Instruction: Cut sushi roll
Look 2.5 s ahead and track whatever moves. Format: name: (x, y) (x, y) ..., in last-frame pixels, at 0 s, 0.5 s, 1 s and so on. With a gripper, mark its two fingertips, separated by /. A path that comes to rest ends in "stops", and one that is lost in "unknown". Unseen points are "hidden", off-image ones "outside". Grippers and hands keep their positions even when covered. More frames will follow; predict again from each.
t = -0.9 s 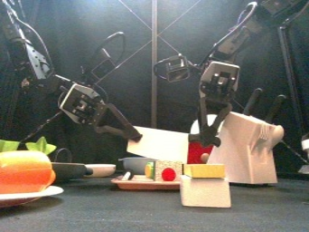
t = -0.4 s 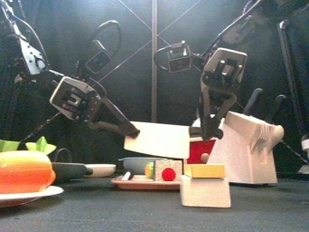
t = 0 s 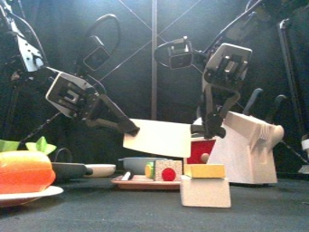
toy cleaver with black handle: (165, 137) (165, 139) (164, 142) (165, 149) (165, 157) (166, 163)
left gripper: (136, 133)/(139, 129) (135, 137)/(138, 133) (134, 141)/(137, 138) (134, 149)/(138, 145) (135, 157)/(138, 153) (136, 163)/(139, 159)
right gripper: (210, 137)/(211, 133) (210, 137)/(211, 133) (209, 139)/(211, 135) (210, 146)/(211, 142) (211, 154)/(212, 150) (211, 159)/(212, 155)

